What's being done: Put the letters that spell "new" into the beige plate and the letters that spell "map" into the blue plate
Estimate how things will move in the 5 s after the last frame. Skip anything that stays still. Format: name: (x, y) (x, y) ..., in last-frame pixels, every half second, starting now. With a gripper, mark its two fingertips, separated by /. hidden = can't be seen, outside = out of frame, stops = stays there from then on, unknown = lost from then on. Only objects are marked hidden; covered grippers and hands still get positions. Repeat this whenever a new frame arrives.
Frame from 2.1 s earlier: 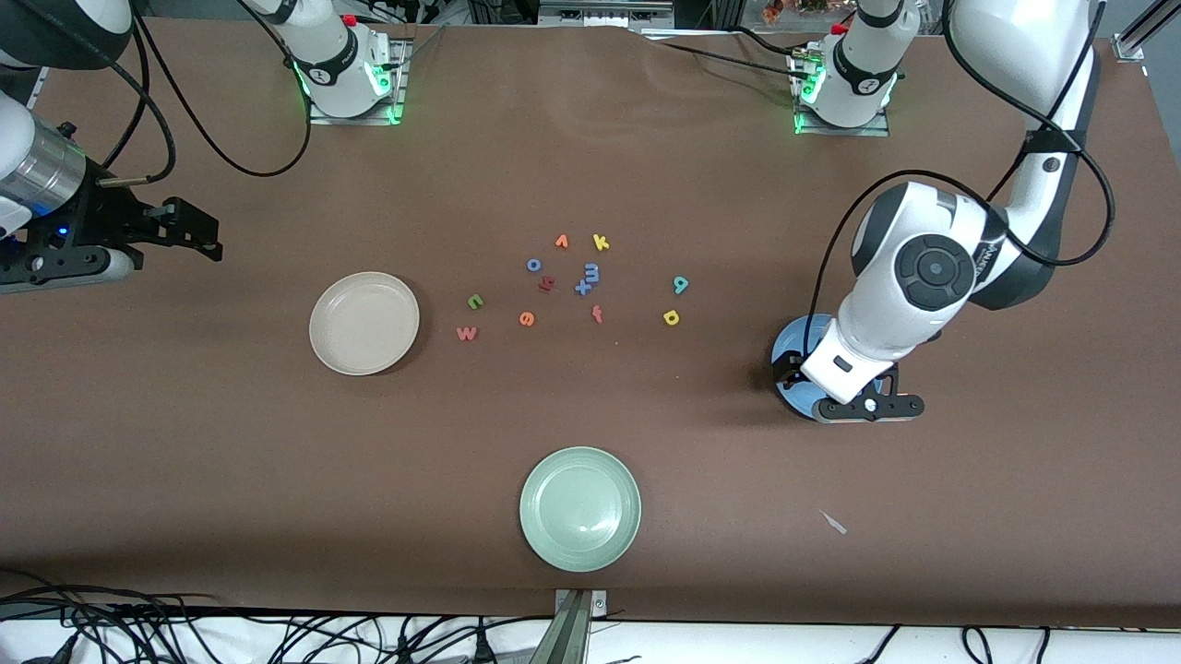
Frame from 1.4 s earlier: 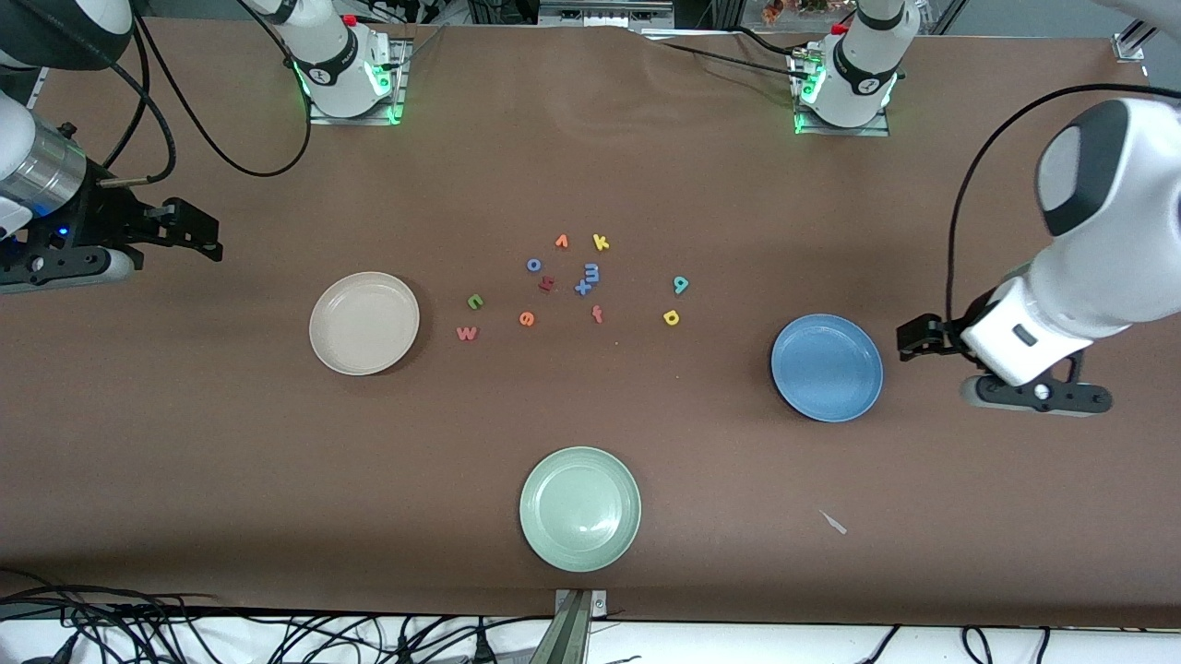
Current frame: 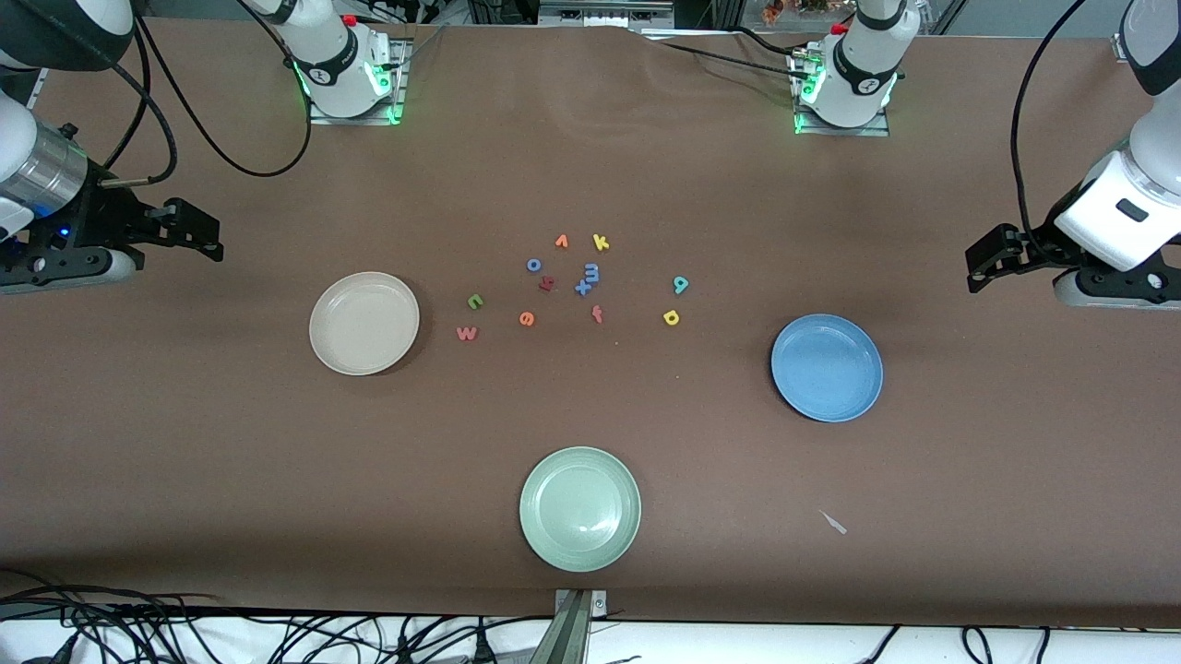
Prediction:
robot's left gripper: (973, 285)/(1052, 288) (963, 282)/(1042, 286) (965, 283)/(1043, 286) (965, 282)/(1043, 286) (966, 283)/(1045, 286) (967, 283)/(1046, 286) (969, 283)/(1047, 286) (970, 283)/(1048, 286) (966, 283)/(1044, 287) (952, 286)/(1029, 290) (947, 278)/(1023, 283)
robot's right gripper: (146, 262)/(218, 254) (146, 262)/(218, 254) (146, 262)/(217, 254) (147, 261)/(218, 253) (147, 260)/(218, 252) (147, 260)/(218, 252) (147, 261)/(218, 253) (142, 257)/(215, 248) (158, 254)/(230, 242) (171, 256)/(241, 242) (180, 259)/(248, 244)

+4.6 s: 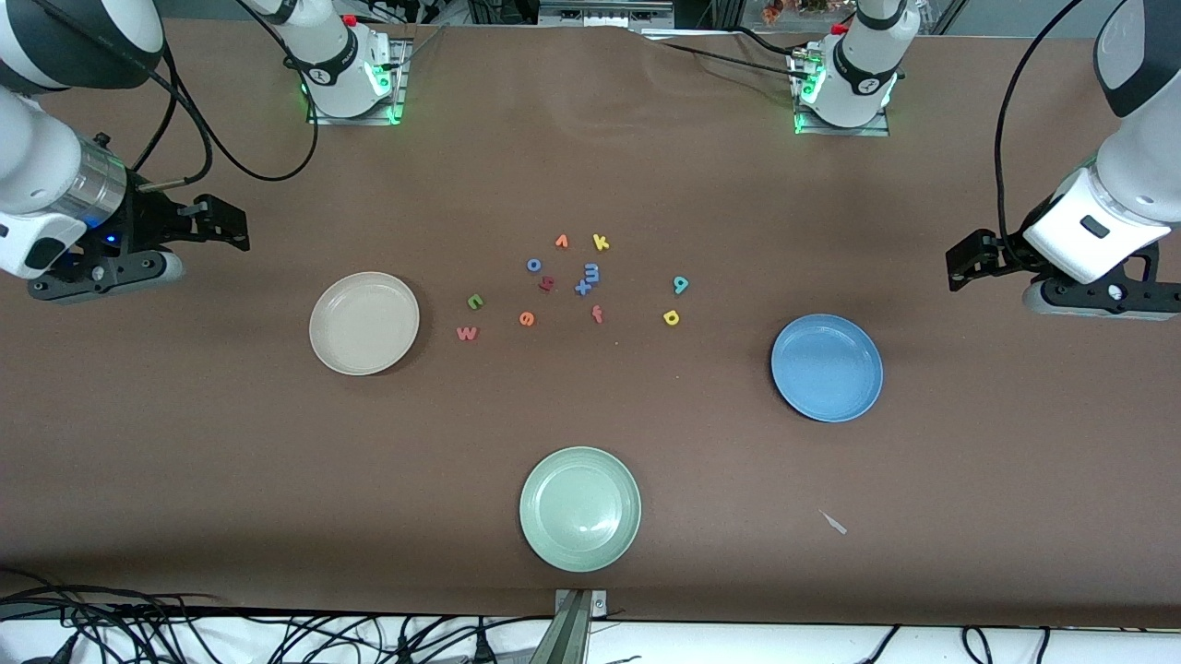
robot's left gripper: (954, 283)/(1030, 287) (941, 278)/(1017, 283) (926, 277)/(1000, 284) (924, 276)/(998, 283) (921, 276)/(995, 284) (882, 282)/(952, 290) (764, 304)/(827, 309) (712, 324)/(769, 331) (693, 336)/(743, 344) (673, 335)/(715, 344) (650, 309)/(688, 317)

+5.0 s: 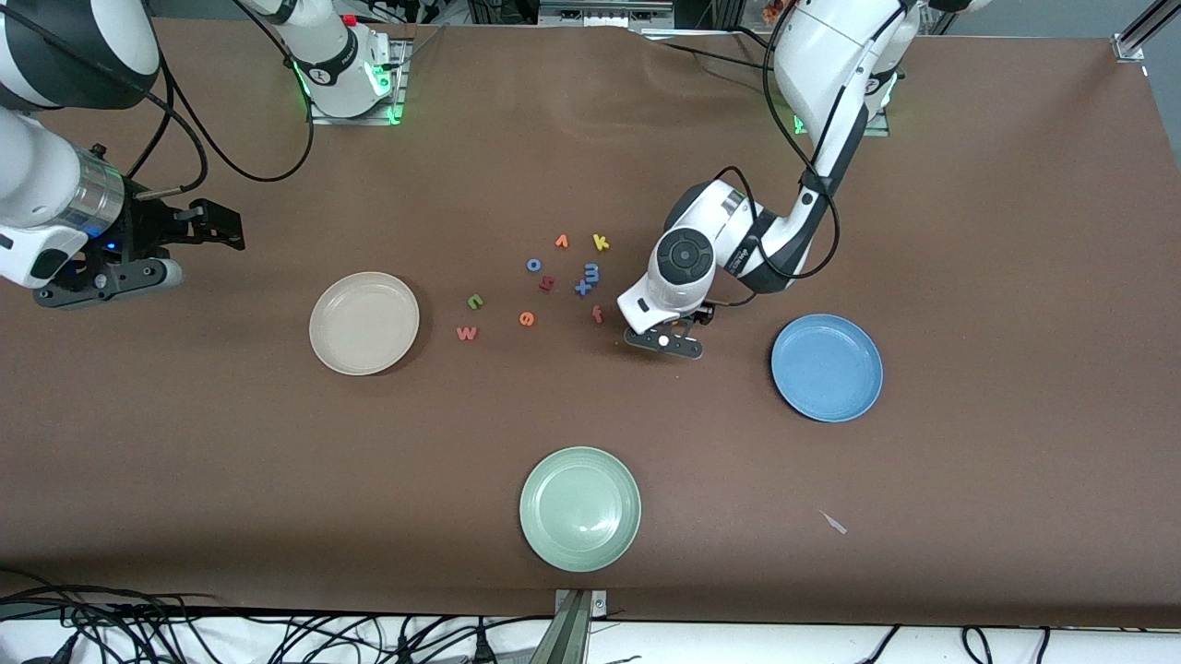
robot's left gripper: (649, 308)/(687, 317) (657, 312)/(691, 320) (665, 314)/(680, 317) (695, 331)/(711, 335) (804, 369)/(820, 376) (799, 366)/(825, 378) (712, 325)/(762, 339) (657, 273)/(701, 288) (670, 274)/(702, 286) (678, 280)/(692, 285) (706, 288)/(721, 293)
robot's right gripper: (172, 258)/(239, 243) (172, 258)/(239, 243) (172, 258)/(239, 243) (172, 258)/(239, 243) (174, 260)/(241, 245) (181, 267)/(247, 252) (183, 269)/(249, 254) (195, 277)/(261, 262) (234, 289)/(299, 277) (357, 312)/(413, 307) (413, 310)/(461, 307)

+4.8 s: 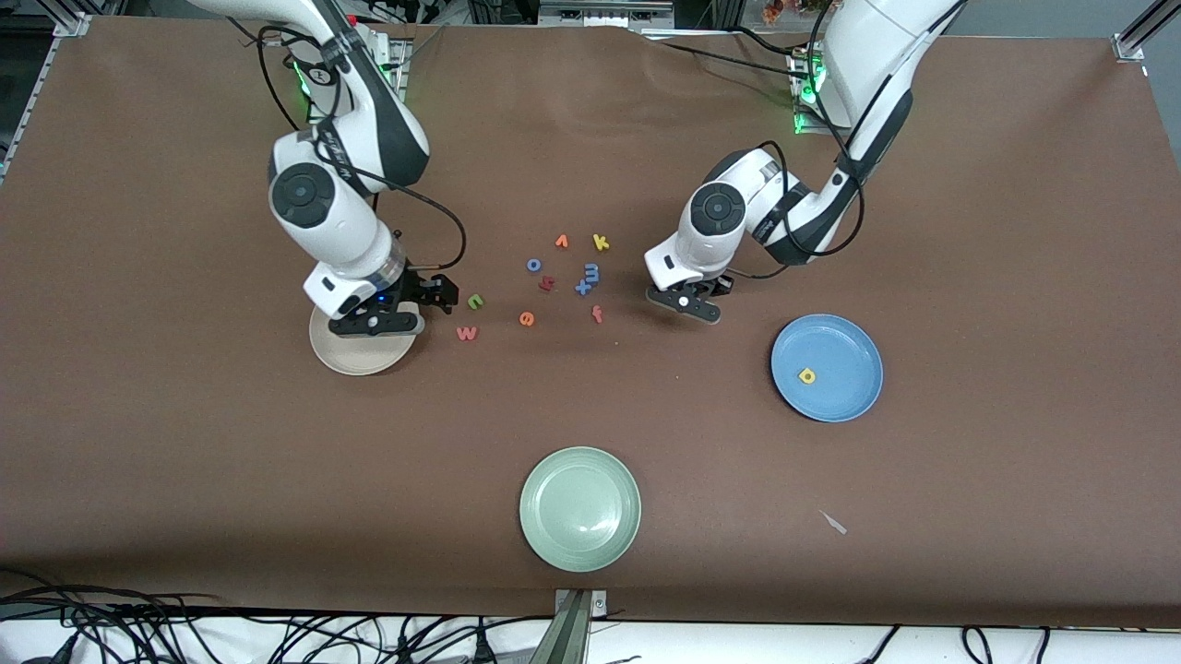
red letter w: (467, 334) (467, 334) (467, 334) (467, 334) hidden hidden hidden hidden hidden (341, 332) (341, 332)
robot's left gripper: (684, 284)/(698, 288) (775, 317)/(790, 324) (838, 351)/(853, 358) (795, 343)/(839, 363) (692, 299)/(740, 310) (603, 265)/(647, 263) (583, 259)/(621, 261) (579, 266)/(614, 268) (589, 273)/(604, 275) (627, 284)/(640, 285) (724, 320)/(738, 324)
robot's right gripper: (395, 311)/(447, 308) (426, 317)/(473, 314) (448, 324)/(492, 319) (452, 330)/(489, 325) (458, 334)/(484, 330) (458, 337)/(476, 334) (428, 336)/(448, 333) (352, 338)/(373, 333) (341, 327)/(371, 320) (402, 309)/(440, 306) (448, 295)/(485, 295)

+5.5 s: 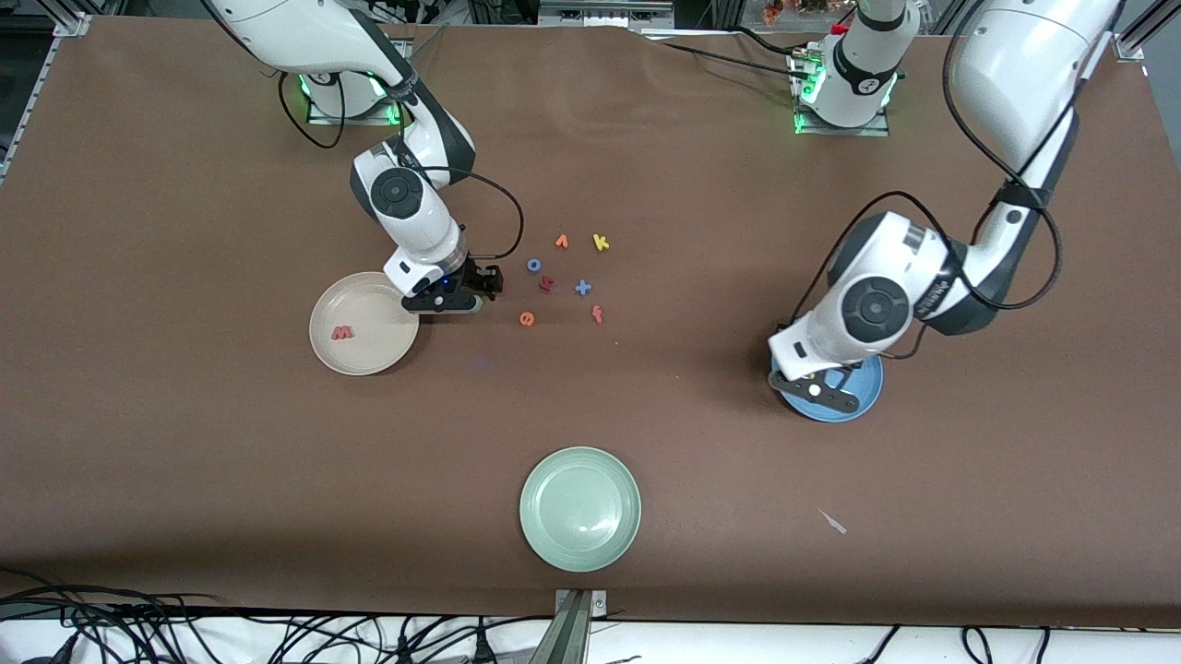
robot's left gripper: (800, 349)/(815, 354) (816, 364)/(830, 368) (825, 371)/(839, 375) (827, 382)/(855, 391) (846, 376)/(911, 390) (874, 301)/(947, 310) (956, 274)/(1033, 277) (956, 269)/(1033, 273) (962, 259)/(1041, 263) stops
robot's right gripper: (456, 295)/(491, 295) (466, 297)/(491, 296) (467, 303)/(479, 302) (446, 310)/(467, 309) (453, 318)/(484, 316) (463, 318)/(478, 317) (421, 318)/(438, 316) (358, 318)/(384, 312) (418, 306)/(454, 304) (496, 309)/(530, 313) (511, 319)/(544, 323)

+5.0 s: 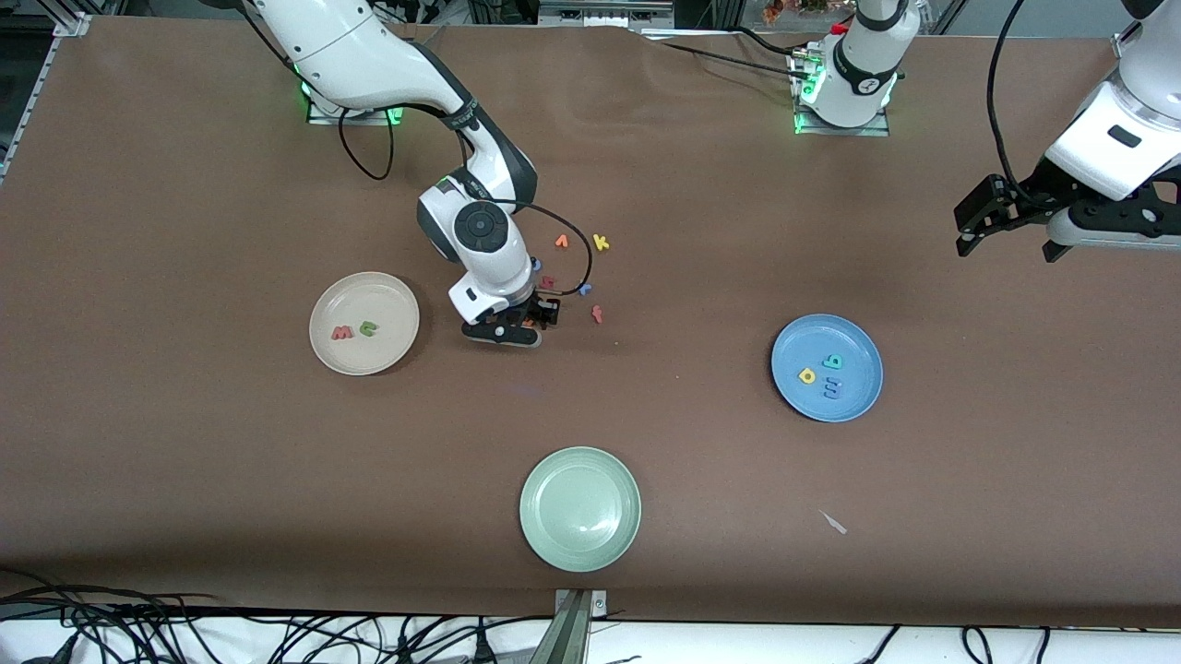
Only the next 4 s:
orange letter e: (526, 319) hidden hidden hidden (393, 301) stops
robot's left gripper: (962, 249)/(1042, 254) (963, 242)/(1045, 247) (969, 233)/(1051, 237) (966, 230)/(1048, 235) stops
robot's right gripper: (511, 319)/(543, 323) (518, 323)/(531, 325) (420, 331)/(435, 330) (373, 295)/(397, 292) (315, 286)/(373, 284) (205, 262)/(271, 256) stops

